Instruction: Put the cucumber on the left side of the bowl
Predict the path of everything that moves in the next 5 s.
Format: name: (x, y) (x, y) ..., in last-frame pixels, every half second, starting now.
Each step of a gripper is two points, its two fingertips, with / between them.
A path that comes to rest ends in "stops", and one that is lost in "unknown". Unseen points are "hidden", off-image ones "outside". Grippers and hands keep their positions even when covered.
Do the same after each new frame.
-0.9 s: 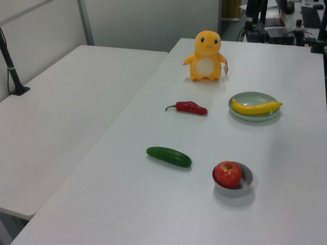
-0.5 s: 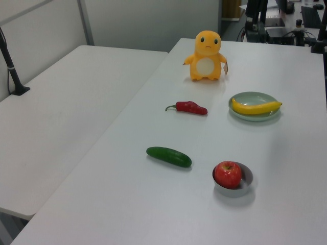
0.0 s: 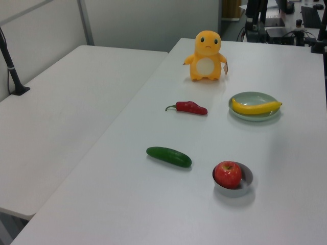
green cucumber: (169, 157) (169, 157) (169, 157) (169, 157) (169, 157) (169, 157) (169, 157) (169, 156) (167, 151) (178, 131) (208, 135)
gripper: (253, 24)/(248, 30) (254, 24)/(248, 30) (241, 40)/(236, 46) (219, 64)/(213, 71) (195, 92)/(186, 104) (178, 130)/(169, 145) (175, 141)/(166, 156) (173, 147)/(167, 158) (172, 148)/(168, 156) (175, 118)/(170, 126) (210, 123)/(206, 132)

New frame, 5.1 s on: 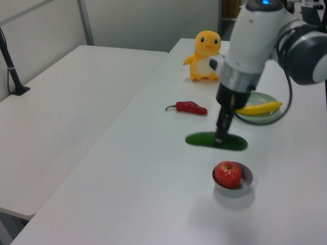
green cucumber: (217, 141) (238, 170) (239, 185) (235, 194) (229, 200) (228, 205) stops
gripper: (217, 133)/(214, 143) (237, 160)/(236, 172) (238, 176)/(237, 188) (235, 186)/(234, 198) (228, 190)/(227, 202) (229, 184)/(225, 204) (226, 159)/(218, 180) (236, 94)/(220, 105) (252, 39)/(231, 43) (254, 32)/(242, 38) (246, 31)/(242, 39)

